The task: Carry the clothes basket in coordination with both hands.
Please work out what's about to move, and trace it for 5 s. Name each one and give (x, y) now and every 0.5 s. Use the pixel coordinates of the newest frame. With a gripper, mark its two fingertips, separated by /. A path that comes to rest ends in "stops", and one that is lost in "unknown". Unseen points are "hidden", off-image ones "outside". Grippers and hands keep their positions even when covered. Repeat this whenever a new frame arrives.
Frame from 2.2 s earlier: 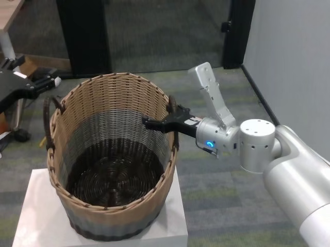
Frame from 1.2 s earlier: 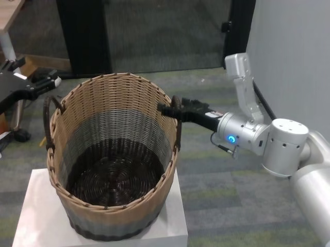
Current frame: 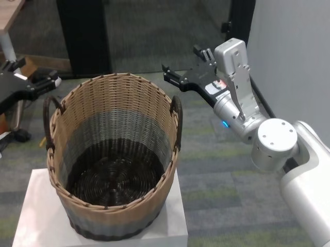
robot's left gripper: (25, 48)/(55, 62) (31, 32)/(62, 47) (37, 27)/(69, 43) stops

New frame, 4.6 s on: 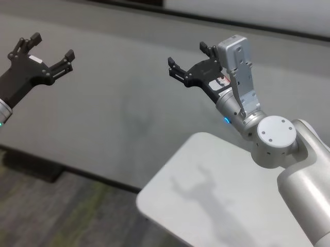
robot's left gripper: (37, 28)/(69, 44) (37, 28)/(69, 44) (37, 28)/(69, 44) (37, 28)/(69, 44) (37, 28)/(69, 44) (37, 28)/(69, 44) (37, 28)/(69, 44) (37, 28)/(69, 44) (40, 29)/(71, 45) (53, 33)/(82, 52) (63, 41)/(90, 60)
robot's right gripper: (168, 61)/(197, 46) (168, 61)/(197, 46) (168, 61)/(197, 46) (168, 61)/(197, 46) (168, 61)/(197, 46) (168, 61)/(197, 46) (168, 61)/(197, 46) (168, 61)/(197, 46) (168, 61)/(197, 47) (171, 73)/(199, 58) (175, 85)/(203, 70)

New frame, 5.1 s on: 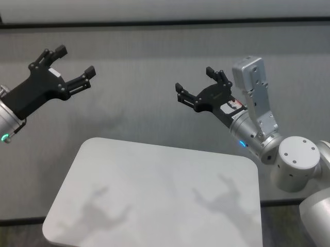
robot's left gripper: (63, 44)/(90, 62) (70, 66)/(93, 79) (85, 84)/(105, 97) (90, 90)/(109, 103) (91, 89)/(111, 103) (91, 86)/(112, 102) (90, 84)/(112, 102) (91, 85)/(112, 102) (95, 84)/(115, 102) (98, 83)/(118, 103) (98, 83)/(118, 103)
robot's right gripper: (175, 86)/(203, 71) (177, 84)/(205, 69) (177, 84)/(205, 68) (175, 88)/(202, 72) (174, 94)/(201, 77) (174, 98)/(200, 82) (173, 99)/(200, 83) (174, 99)/(200, 83) (175, 99)/(202, 84) stops

